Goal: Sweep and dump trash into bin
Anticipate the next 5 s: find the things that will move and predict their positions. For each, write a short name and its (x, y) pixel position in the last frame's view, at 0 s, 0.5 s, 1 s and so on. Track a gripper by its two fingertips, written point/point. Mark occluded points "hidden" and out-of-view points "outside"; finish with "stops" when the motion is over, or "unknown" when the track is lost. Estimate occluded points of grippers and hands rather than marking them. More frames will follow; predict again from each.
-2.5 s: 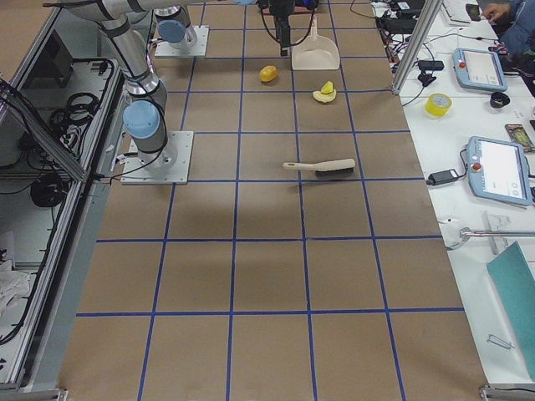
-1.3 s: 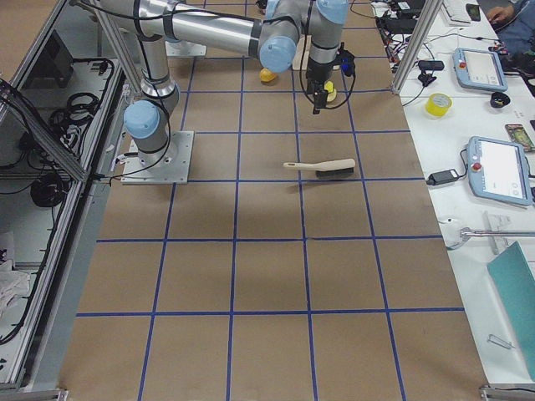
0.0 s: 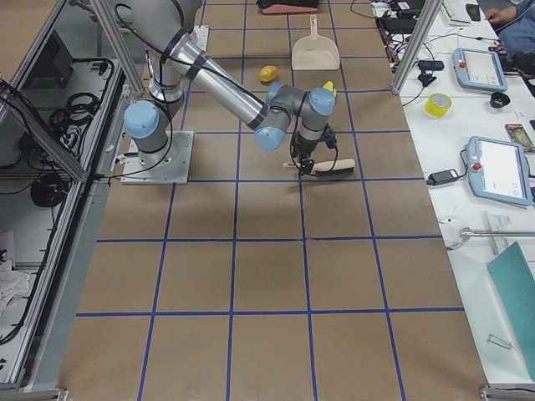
beige hand brush with black bristles: (325, 167) (326, 166) (326, 166) (327, 162) (325, 147) (324, 132) (322, 121) (319, 112) (316, 103) (315, 92) (315, 81)
yellow sponge piece: (327, 87) hidden hidden hidden hidden (327, 87) (327, 87) (327, 87) (327, 87) (326, 80) (326, 68)
pale curved peel slice: hidden hidden hidden hidden hidden (324, 97) (324, 97) (324, 96) (324, 95) (324, 88) (324, 77)
robot's left gripper: outside outside (319, 6)/(306, 12) (319, 19)/(304, 22) (322, 23)/(307, 26) (320, 29)/(306, 31) (316, 32)/(310, 32) (315, 34)/(309, 35) stops
robot's right gripper: (294, 157)/(300, 175) (295, 161)/(301, 174) (297, 166)/(299, 172) (299, 166)/(301, 171) (299, 153)/(301, 158) (297, 130)/(298, 134) (294, 115)/(294, 119) (295, 100)/(295, 104) (292, 97)/(292, 100) (289, 92)/(289, 95) (290, 78)/(290, 82)

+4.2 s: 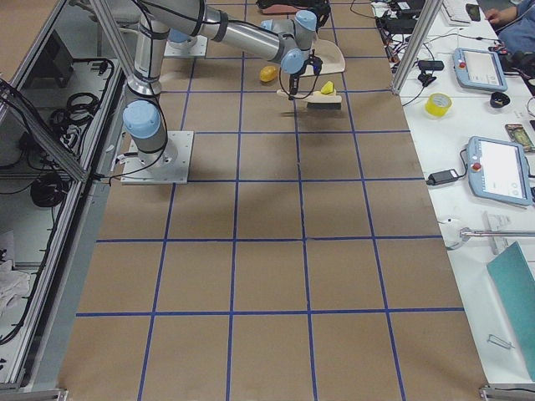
beige hand brush with black bristles: (315, 99) (315, 88) (315, 77) (312, 68) (302, 67) (291, 67) (281, 68) (269, 74) (257, 80) (260, 79) (269, 72)
beige dustpan: (320, 55) (320, 55) (320, 55) (319, 55) (311, 53) (303, 51) (296, 49) (288, 49) (280, 49) stops
yellow sponge piece: (327, 87) (326, 76) (326, 64) (324, 55) (316, 52) (308, 49) (301, 47) (293, 48) (285, 48) stops
pale curved peel slice: (324, 95) (324, 84) (324, 73) (322, 64) (315, 61) (308, 58) (302, 55) (294, 56) (286, 57) stops
robot's left gripper: (315, 36)/(309, 36) (315, 36)/(309, 37) (314, 36)/(309, 37) (314, 37)/(308, 37) (314, 35)/(308, 36) (310, 33)/(304, 33) (297, 28)/(291, 27) (285, 29)/(279, 29) (281, 29)/(274, 28) stops
robot's right gripper: (291, 96)/(291, 100) (289, 87)/(289, 91) (291, 73)/(291, 77) (290, 61)/(290, 66) (292, 52)/(292, 56) (284, 54)/(284, 58) (254, 60)/(254, 64) (235, 71)/(233, 74) (229, 70)/(227, 73) (237, 69)/(235, 73) (248, 59)/(247, 62)

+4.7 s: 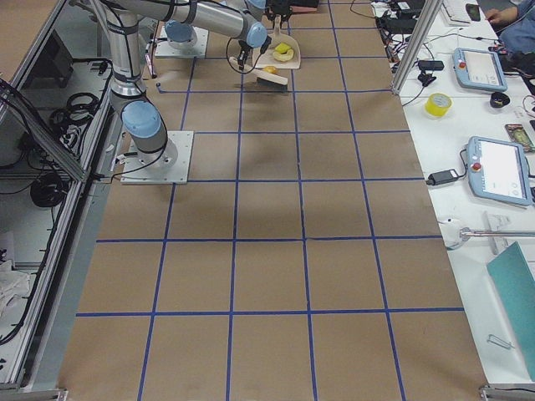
beige hand brush with black bristles: (265, 77) (272, 67) (279, 57) (282, 55) (290, 59) (302, 65) (313, 75) (319, 109) (325, 143) (327, 160) (326, 168)
beige dustpan: (277, 49) (277, 49) (277, 49) (279, 49) (282, 45) (286, 37) (289, 31) hidden hidden hidden hidden
orange lump of toy food: (269, 71) (273, 65) (276, 59) (278, 58) hidden hidden hidden hidden hidden hidden hidden
robot's left gripper: (280, 29)/(274, 29) (280, 29)/(274, 29) (280, 29)/(274, 29) (281, 30)/(275, 29) (282, 30)/(276, 30) (284, 26)/(278, 26) (287, 8)/(281, 9) outside outside outside outside
robot's right gripper: (242, 66)/(241, 70) (253, 52)/(252, 55) (258, 44)/(257, 48) (258, 48)/(257, 52) (257, 49)/(256, 53) (269, 51)/(269, 55) (287, 72)/(287, 76) (298, 129)/(299, 134) (299, 147)/(300, 152) (298, 159)/(298, 165) (298, 163)/(298, 168)

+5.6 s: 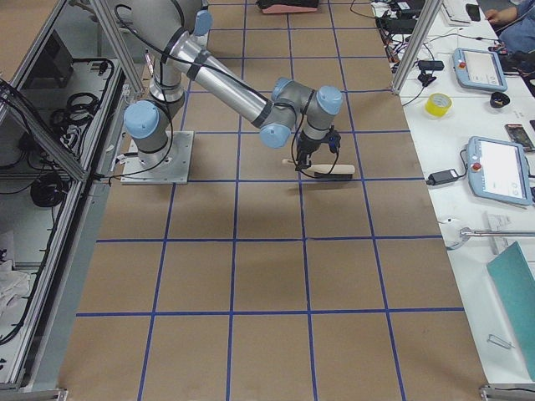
beige dustpan: hidden hidden hidden hidden hidden hidden hidden (315, 10) (315, 26) (314, 35) (312, 43)
robot's left gripper: outside outside outside outside outside outside outside outside (311, 10)/(305, 11) (310, 25)/(304, 25) (311, 30)/(305, 30)
robot's right gripper: (297, 165)/(297, 170) (297, 165)/(297, 171) (297, 160)/(299, 174) (308, 146)/(310, 164) (314, 100)/(316, 118) (307, 53)/(308, 69) (303, 40)/(304, 57) (300, 43)/(301, 60) stops

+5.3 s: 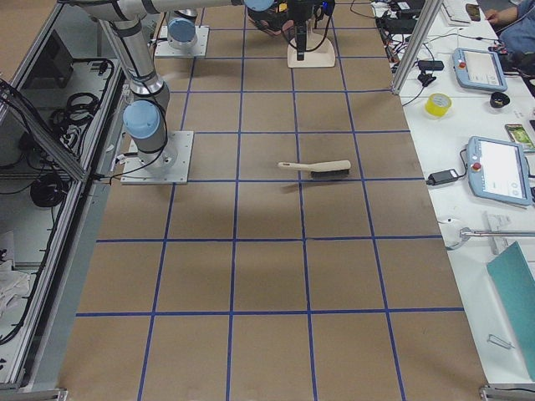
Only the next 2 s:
robot's left gripper: (313, 30)/(303, 30) (319, 22)/(302, 23) (316, 10)/(300, 14) outside/(290, 1) outside

